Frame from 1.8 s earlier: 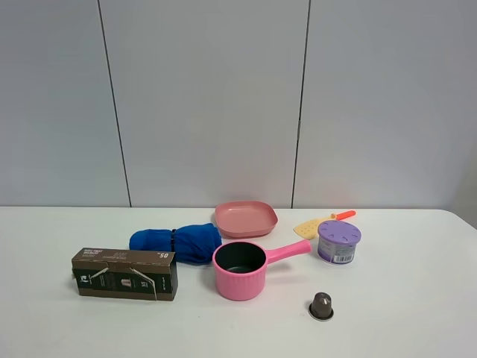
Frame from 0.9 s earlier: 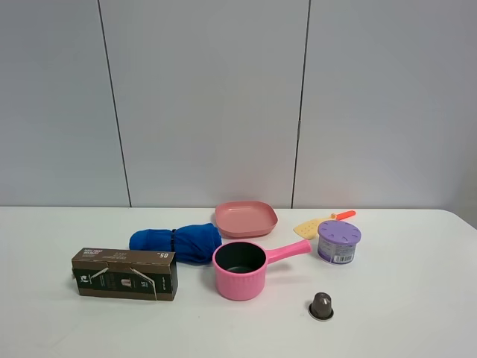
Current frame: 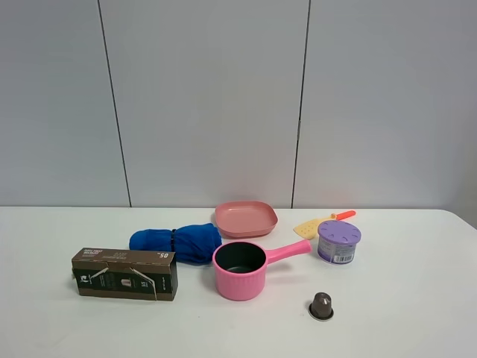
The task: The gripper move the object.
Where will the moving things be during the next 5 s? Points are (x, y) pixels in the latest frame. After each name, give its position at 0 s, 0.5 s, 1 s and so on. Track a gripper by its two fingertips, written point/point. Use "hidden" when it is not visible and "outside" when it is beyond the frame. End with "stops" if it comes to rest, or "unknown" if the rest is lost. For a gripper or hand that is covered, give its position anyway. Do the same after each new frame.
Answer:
black robot gripper: outside outside outside outside outside (329, 180)/(392, 178) (280, 181)/(309, 177) (215, 194)/(207, 185) (193, 223)/(190, 209) (172, 252)/(173, 234) (168, 259)/(170, 244)

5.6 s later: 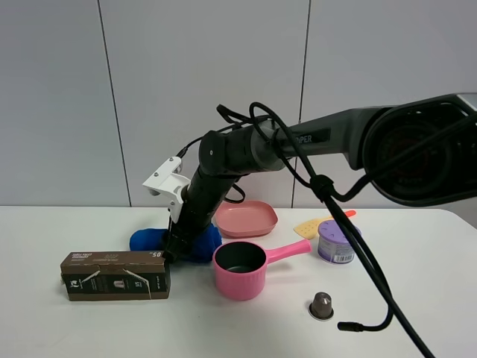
rolled blue cloth: (177, 243) (177, 210) (198, 69) hidden (395, 4) (424, 109) (438, 196) (440, 281) (420, 294) (410, 306) (408, 307)
black robot gripper: (168, 262)/(170, 250) (172, 224)/(174, 215) (189, 84)/(192, 74) outside (369, 12)/(388, 6) (403, 123)/(424, 117) (419, 204)/(441, 200) (416, 281)/(441, 278) (394, 291)/(419, 289) (377, 288)/(430, 296) (415, 165)/(470, 171)

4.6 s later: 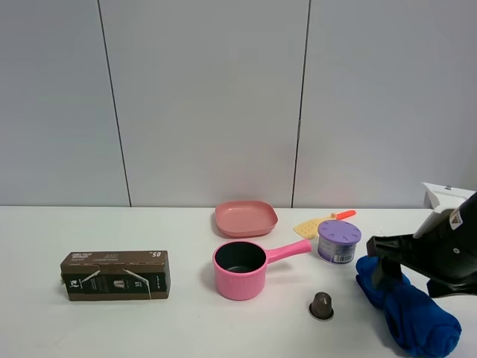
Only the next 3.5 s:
black robot gripper: (375, 288)/(432, 297) (421, 148)/(475, 153) outside outside outside outside outside outside

